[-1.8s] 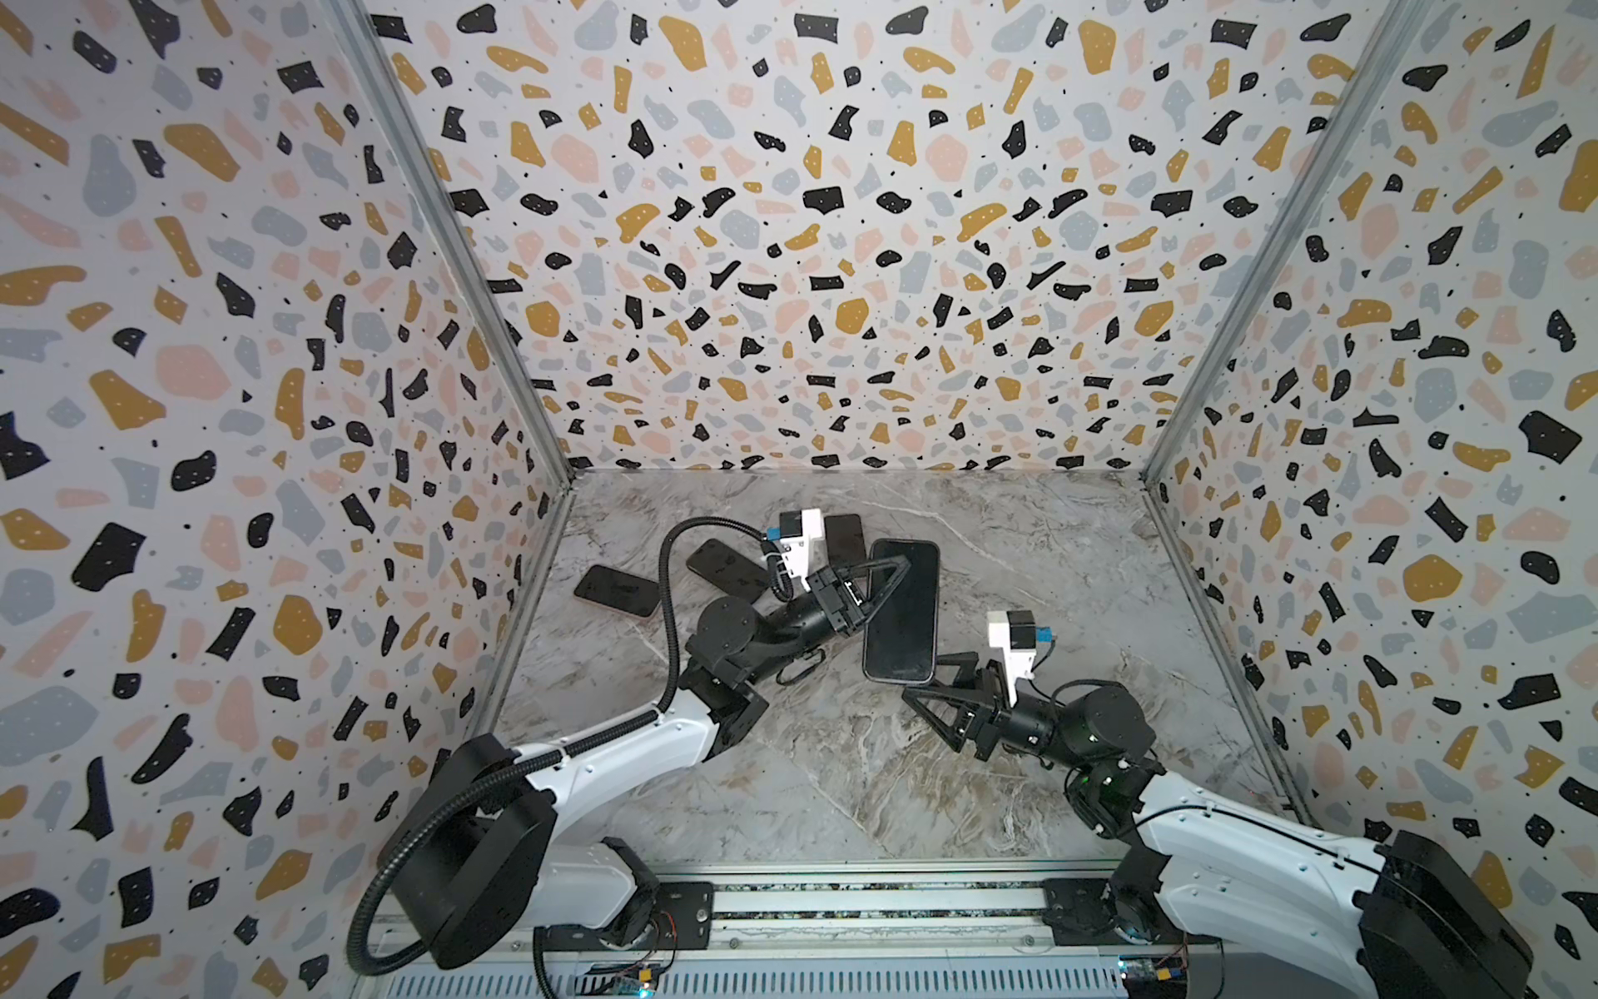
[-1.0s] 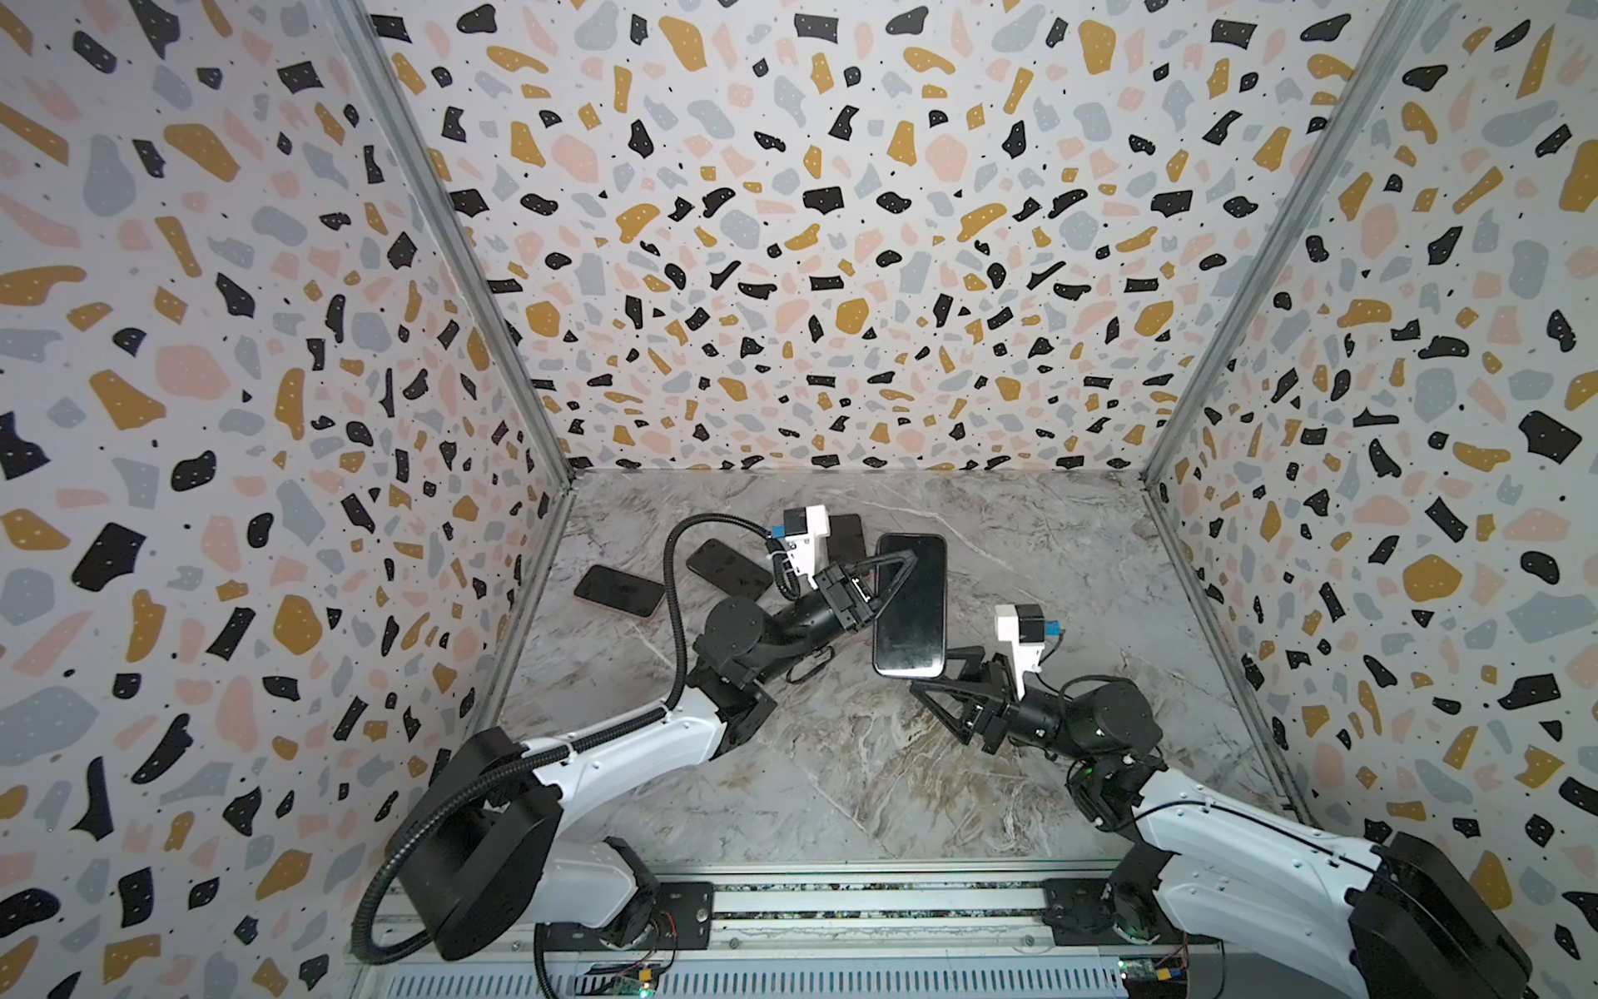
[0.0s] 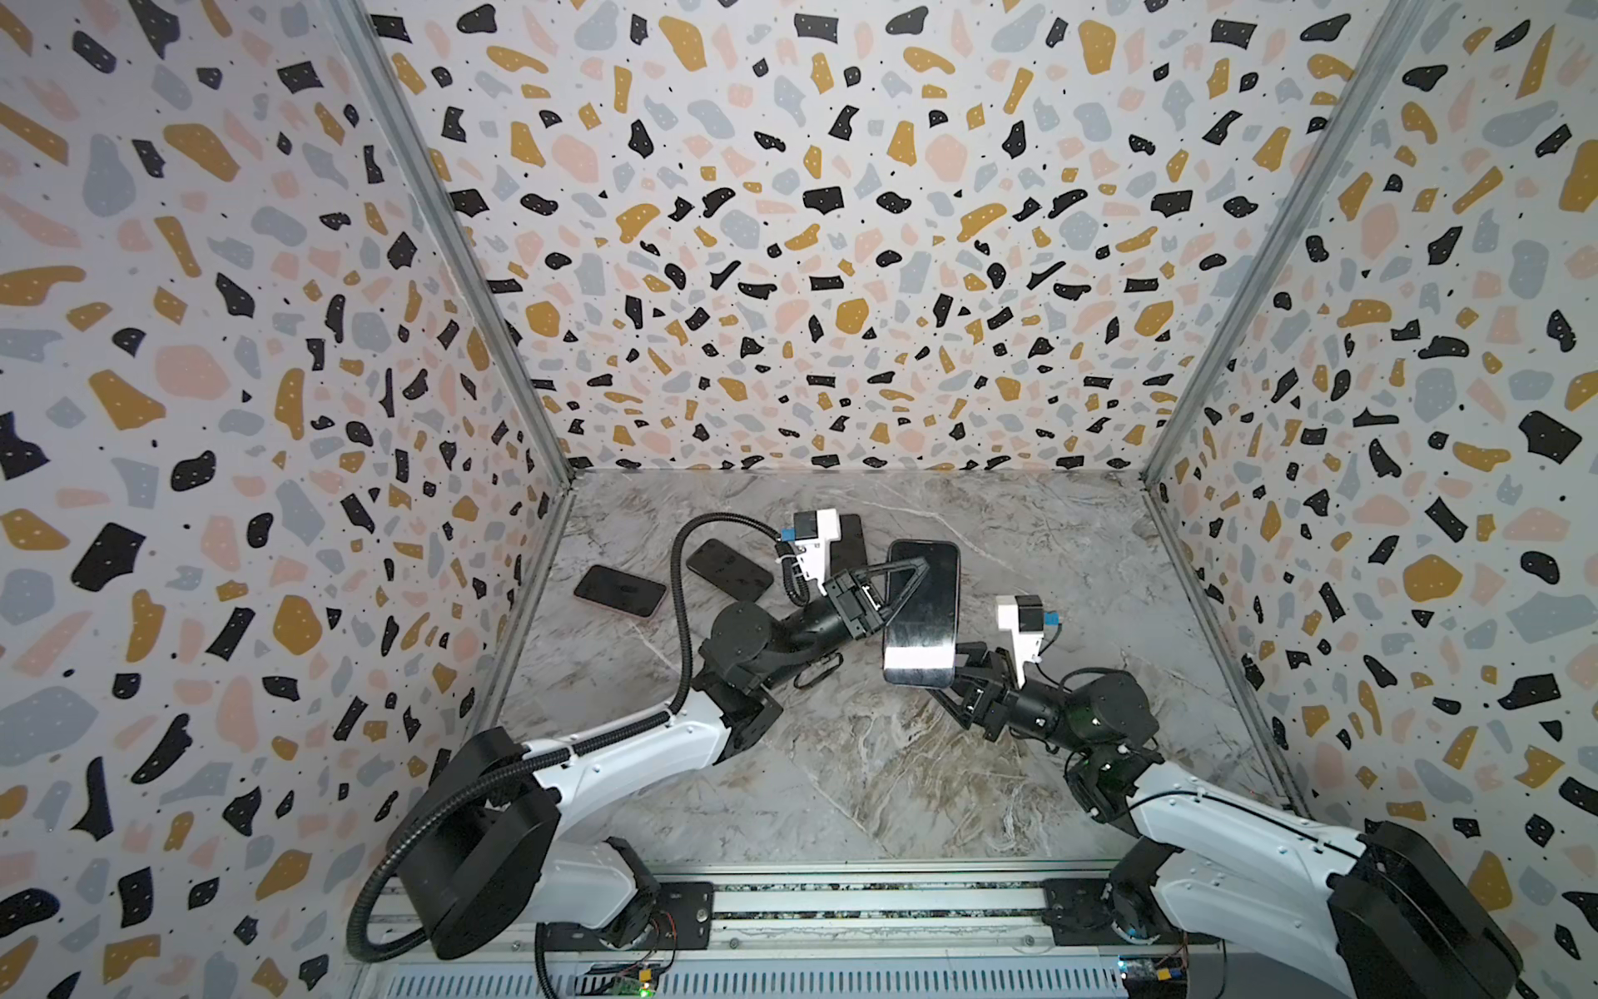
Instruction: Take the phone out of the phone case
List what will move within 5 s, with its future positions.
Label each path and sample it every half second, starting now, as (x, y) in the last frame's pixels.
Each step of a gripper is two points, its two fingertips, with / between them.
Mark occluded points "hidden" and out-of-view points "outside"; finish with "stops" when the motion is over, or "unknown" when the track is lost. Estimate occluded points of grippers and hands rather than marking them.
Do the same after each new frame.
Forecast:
black smartphone: (921, 612) (923, 634) (925, 655) (926, 677) (931, 681) (931, 685) (931, 688) (929, 692) (921, 704) (919, 697) (900, 686)
black phone case: (921, 612) (923, 635) (925, 659) (926, 682) (931, 685) (931, 688) (931, 690) (931, 695) (929, 709) (932, 705) (936, 697)
robot's left gripper: (928, 567)/(928, 567) (930, 576)/(930, 576) (923, 628)/(927, 624) (904, 658)/(918, 643) (867, 616)/(910, 618) (923, 677)/(958, 738) (920, 687)/(940, 732) (930, 704)/(938, 724) (934, 707)/(936, 712) (921, 692)/(923, 696) (889, 671)/(892, 675)
robot's right gripper: (918, 665)/(918, 649) (928, 660)/(928, 658) (931, 690)/(932, 690) (933, 706)/(934, 706) (938, 706)/(939, 706) (939, 708)/(940, 708) (939, 709)/(939, 709) (938, 711)/(939, 711) (938, 714)/(939, 715) stops

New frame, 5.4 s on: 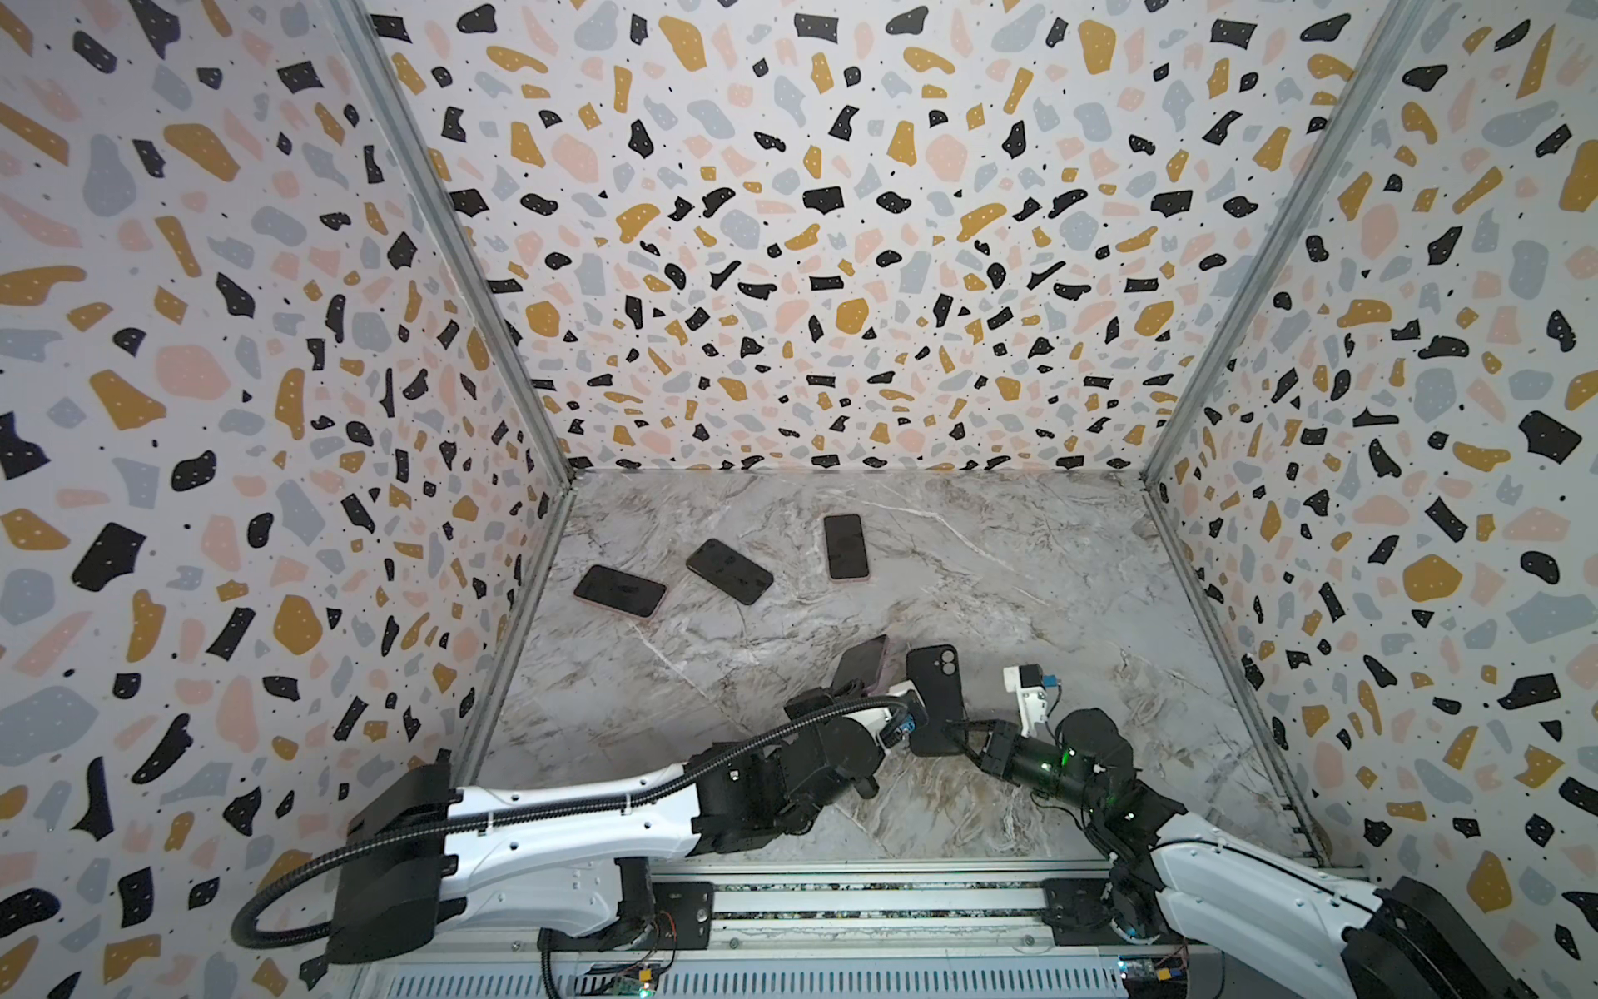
black smartphone: (854, 682) (846, 702) (843, 708) (841, 704) (839, 702) (839, 699) (839, 699) (823, 697) hidden hidden hidden
black phone case: (936, 699) (919, 702) (913, 704) (911, 705) (909, 707) (909, 712) (899, 699) (878, 702) (834, 708) (810, 701) (802, 699)
robot's left gripper: (859, 681)/(861, 685) (853, 703)/(855, 707) (853, 712)/(853, 716) (852, 711)/(853, 716) (846, 721)/(849, 738) (843, 713)/(850, 750) (832, 678)/(862, 734) (779, 632)/(850, 668) (744, 628)/(823, 649) (722, 630)/(804, 644) (724, 630)/(805, 644)
robot's right gripper: (946, 728)/(947, 728) (933, 730)/(934, 731) (928, 733)/(929, 734) (926, 735)/(927, 736) (925, 737)/(926, 737) (922, 744)/(924, 745) (912, 728)/(914, 729) (891, 727)/(893, 727) (831, 742)/(833, 743) (791, 748)/(793, 749) (785, 741)/(787, 742)

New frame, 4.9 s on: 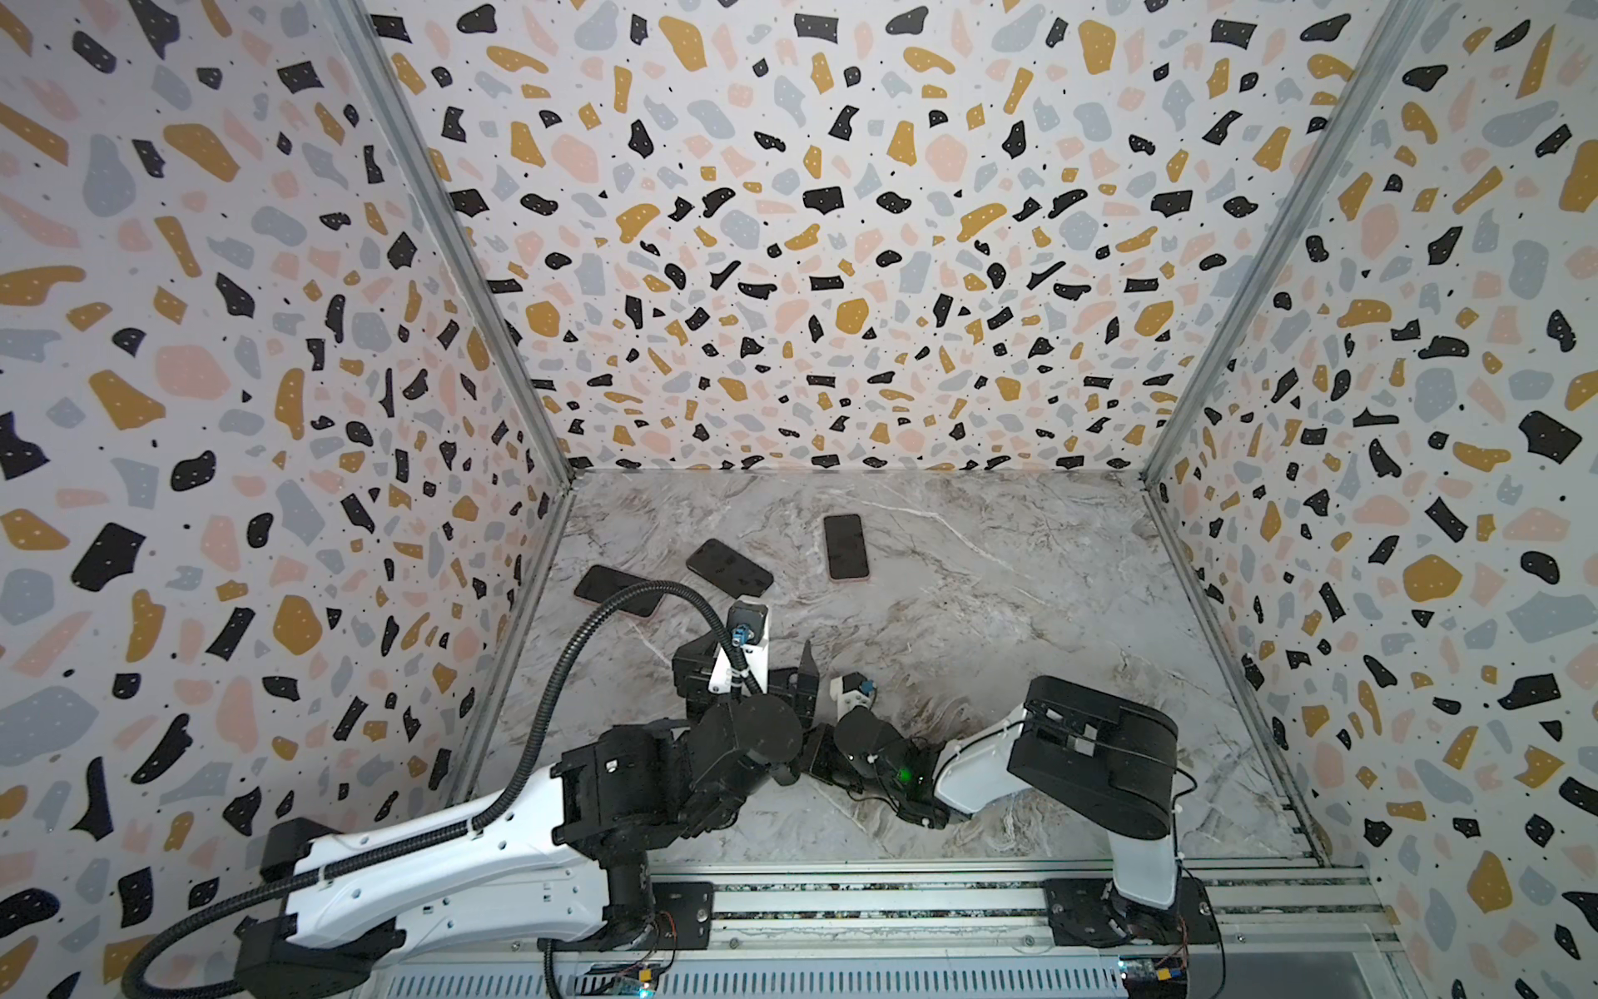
black phone case: (802, 699) (806, 699) (808, 698) (806, 694) (797, 690) (768, 703) (737, 719) stops
robot's left gripper: (723, 630)/(805, 643) (727, 631)/(808, 644) (730, 632)/(811, 644) (728, 630)/(810, 640) (719, 631)/(801, 640) (714, 628)/(796, 633) (655, 610)/(722, 584) (685, 593)/(736, 561) (709, 599)/(752, 565) (718, 599)/(757, 564) (724, 593)/(763, 559)
robot's right gripper: (787, 742)/(789, 743) (774, 736)/(788, 742) (783, 740)/(814, 749) (778, 724)/(809, 730) (736, 719)/(765, 724) (751, 731)/(790, 735) (827, 716)/(874, 702) (884, 722)/(932, 695) (890, 739)/(939, 709) stops

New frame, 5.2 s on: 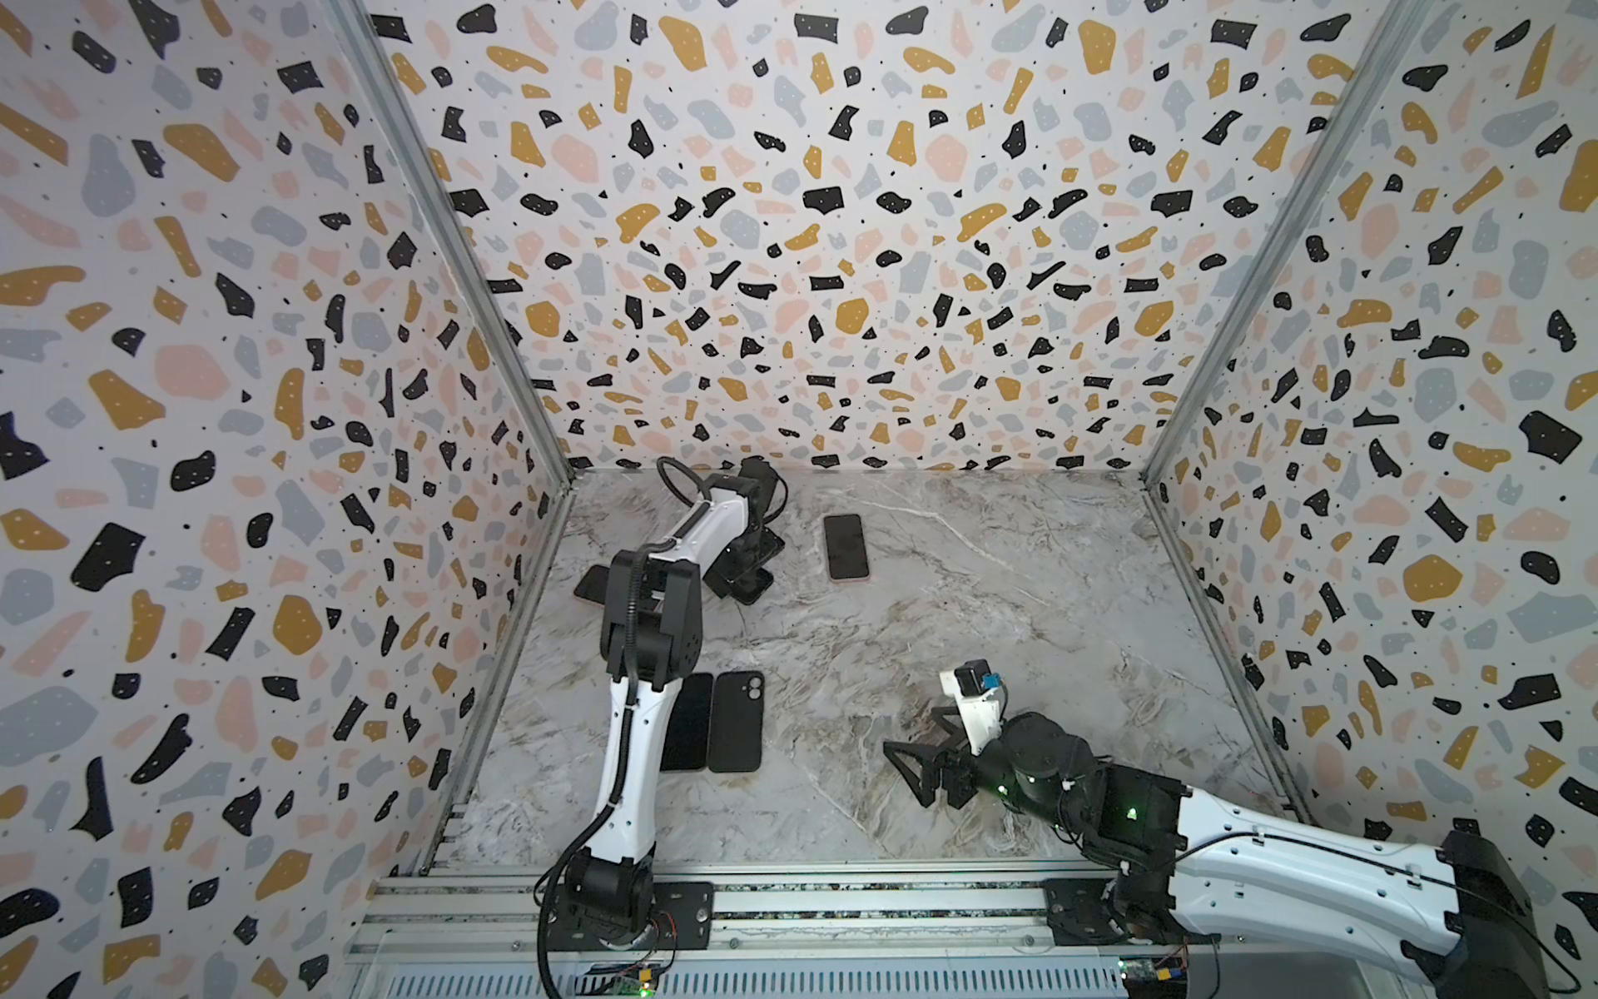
black smartphone in a case: (729, 569) (729, 569) (732, 572) (742, 594) (791, 594) (822, 614) (836, 617) (869, 607) (926, 598) (955, 601) (947, 610)
robot's left gripper: (722, 593)/(761, 560) (716, 590)/(751, 561) (719, 586)/(748, 562) (731, 607)/(762, 581) (779, 599)/(812, 574) (810, 617)/(845, 593) (825, 617)/(861, 593) (826, 613)/(873, 585) (854, 580)/(894, 586) (892, 588)/(916, 620) (916, 594)/(927, 617)
robot's right gripper: (886, 747)/(930, 716) (889, 743)/(933, 712) (885, 724)/(930, 697) (856, 662)/(887, 651) (820, 640)/(844, 637) (836, 614)/(854, 618) (846, 617)/(853, 619) (862, 619)/(865, 619) (972, 609)/(974, 608) (981, 627)/(982, 625) (964, 636)/(964, 633)

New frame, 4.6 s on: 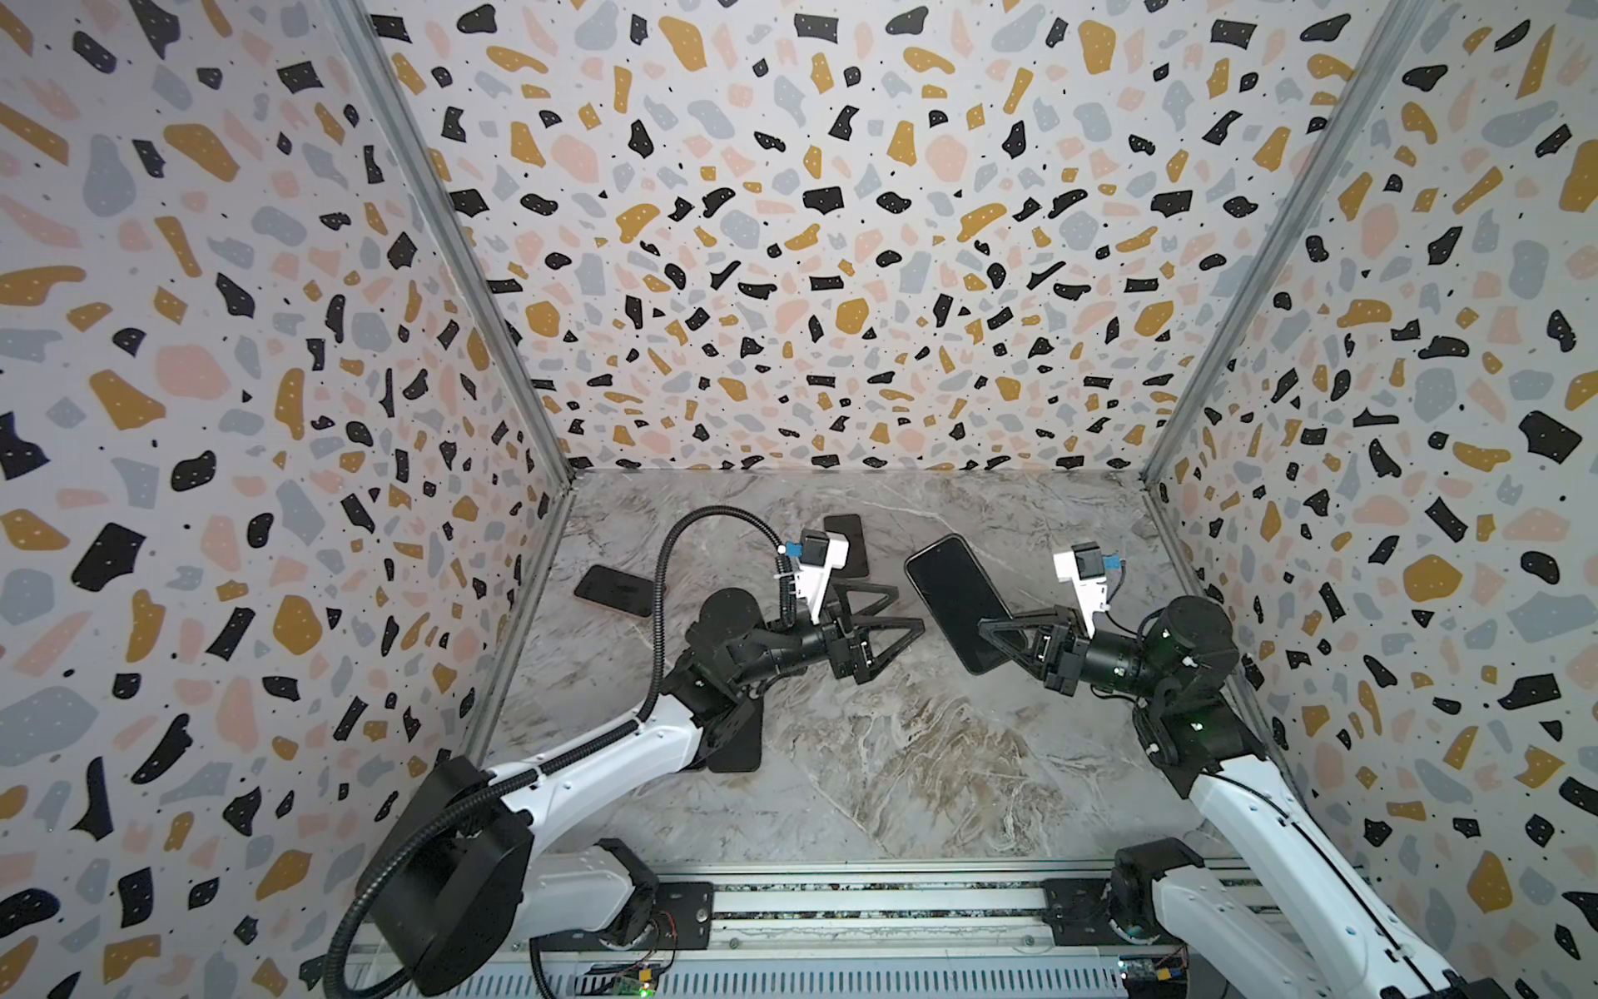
black smartphone in a case: (961, 602) (944, 612) (943, 615) (940, 616) (931, 605) (911, 577) (914, 579) (914, 581) (912, 578) stops
robot's left gripper: (898, 594)/(920, 626) (918, 594)/(926, 612) (928, 602)/(931, 612) (932, 609)/(932, 611) (911, 583)/(911, 585) (894, 569)/(894, 568) stops
robot's right gripper: (980, 629)/(980, 627) (964, 635)/(964, 633) (962, 638)/(962, 636) (961, 641)/(961, 638) (970, 673)/(968, 635) (950, 698)/(948, 650) (940, 670)/(940, 644) (939, 657)/(939, 643) (938, 649)/(938, 644) (935, 638)/(937, 633) (928, 624)/(931, 620)

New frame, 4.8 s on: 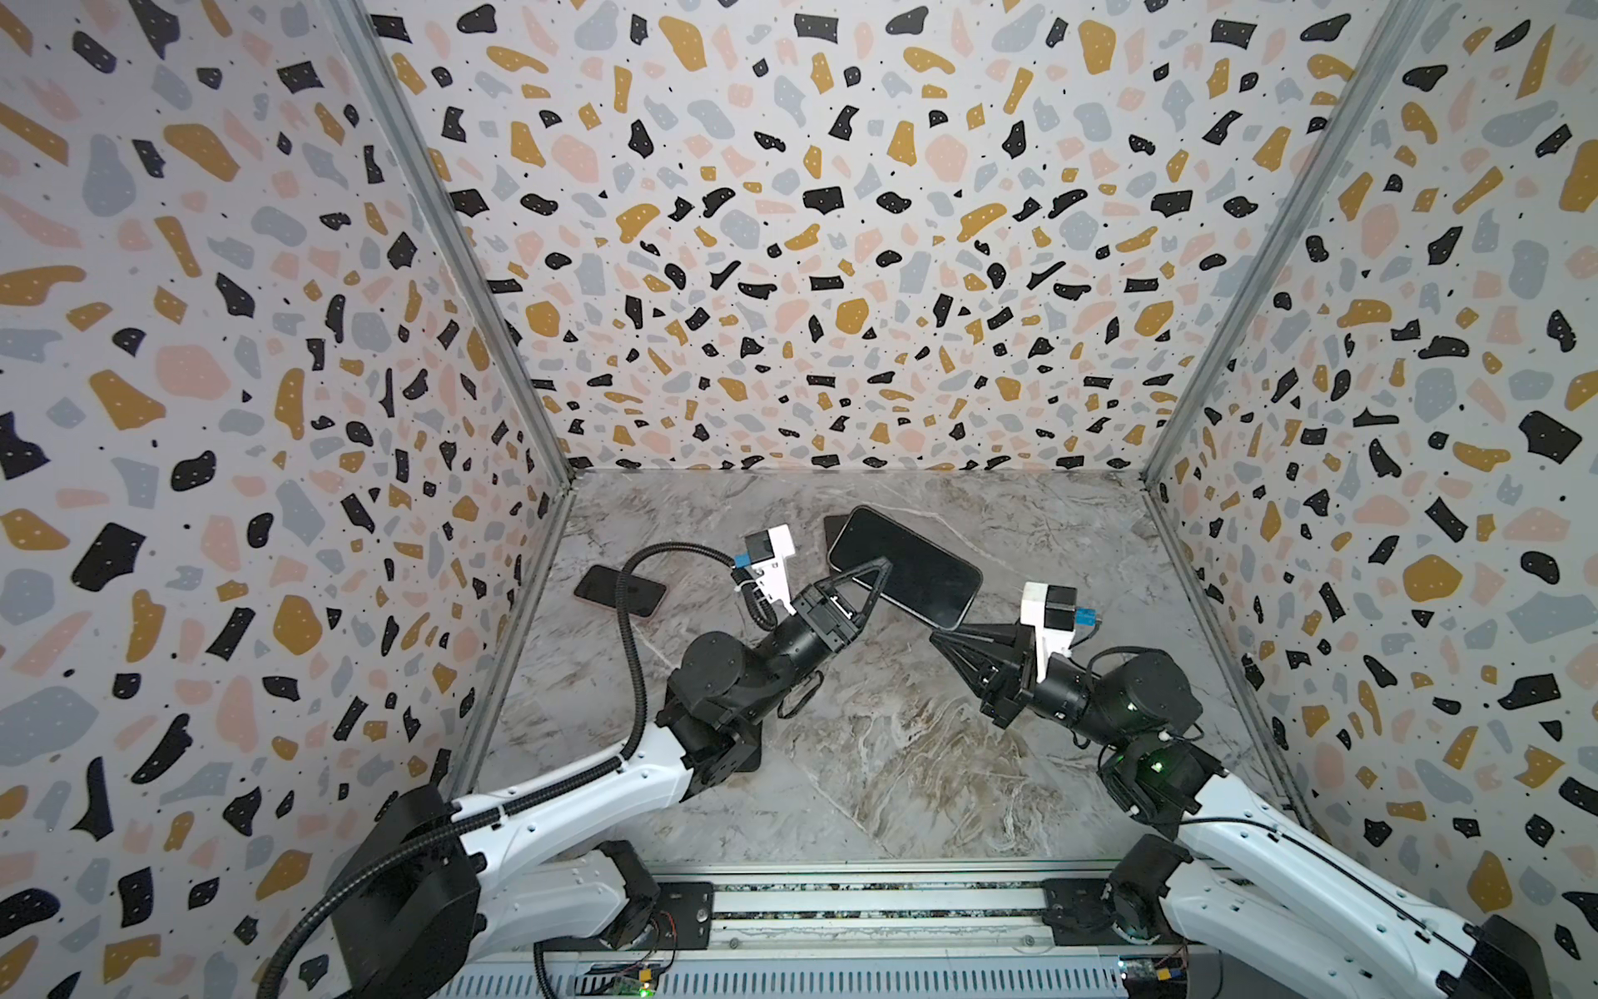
black smartphone in a case: (904, 567) (907, 568) (897, 579) (877, 615) (876, 643) (875, 647) (878, 650) (885, 652) (887, 653) (892, 649) (899, 635)
robot's left gripper: (892, 567)/(892, 567) (898, 565)/(899, 564) (874, 547)/(877, 549) (867, 614)/(869, 618) (877, 631)/(879, 635) (877, 636)/(879, 640) (881, 636)/(883, 640) (882, 639)/(884, 643) (885, 635)/(887, 639) (888, 634)/(889, 637) (909, 614)/(910, 615)
robot's right gripper: (932, 631)/(934, 625) (933, 627)/(937, 619) (956, 684)/(973, 655) (923, 697)/(934, 661) (905, 711)/(907, 679) (896, 718)/(896, 693) (892, 713)/(892, 690) (892, 709)/(892, 695) stops

